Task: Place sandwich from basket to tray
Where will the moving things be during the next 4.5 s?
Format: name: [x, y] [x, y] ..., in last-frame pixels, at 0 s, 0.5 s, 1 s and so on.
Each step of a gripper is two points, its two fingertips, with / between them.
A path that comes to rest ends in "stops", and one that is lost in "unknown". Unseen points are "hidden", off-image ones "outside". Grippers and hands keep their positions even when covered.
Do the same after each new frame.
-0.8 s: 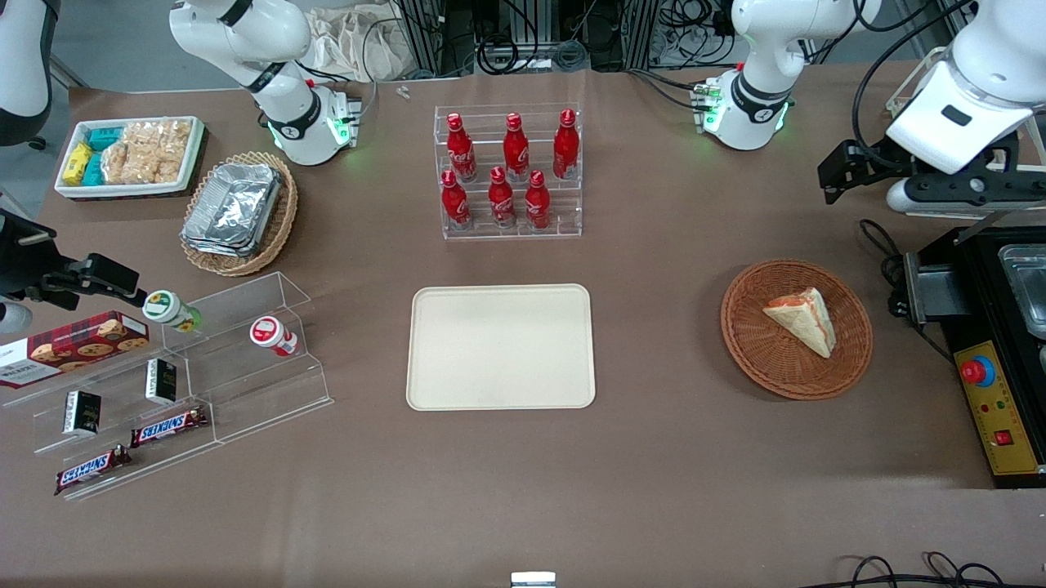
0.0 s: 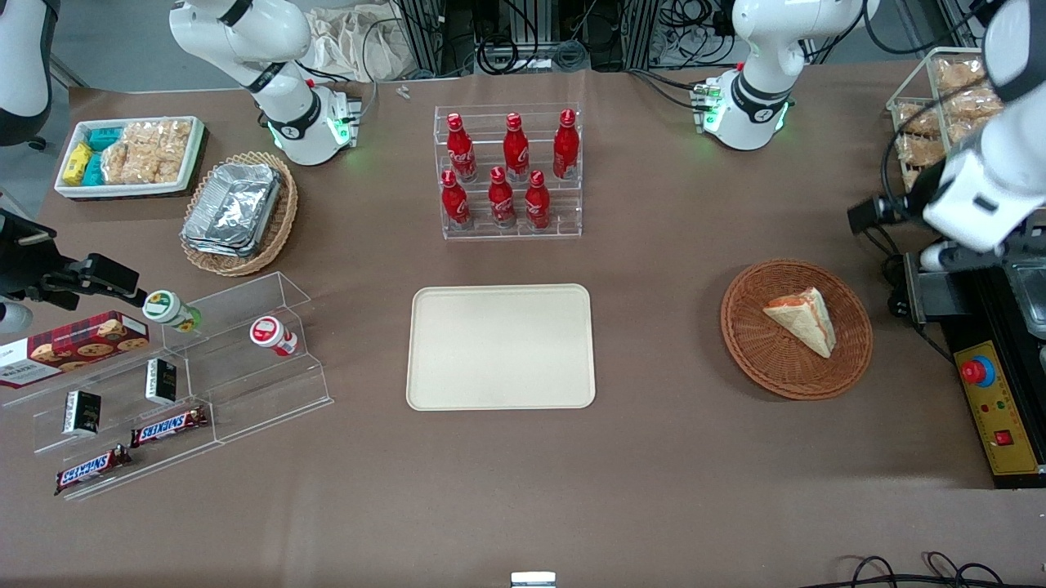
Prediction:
triangular sandwich: [802, 319] [802, 319] [802, 319] [809, 299] [788, 285] [641, 309] [584, 335] [569, 341] stops
gripper: [852, 230]/[917, 220] [813, 295]/[857, 276] [791, 323]/[823, 298] [808, 323]/[820, 311] [776, 278]/[786, 273] [622, 281]/[633, 281] [575, 323]/[584, 323] [560, 336]/[582, 337] [565, 336]/[615, 330] [647, 313]/[705, 305]

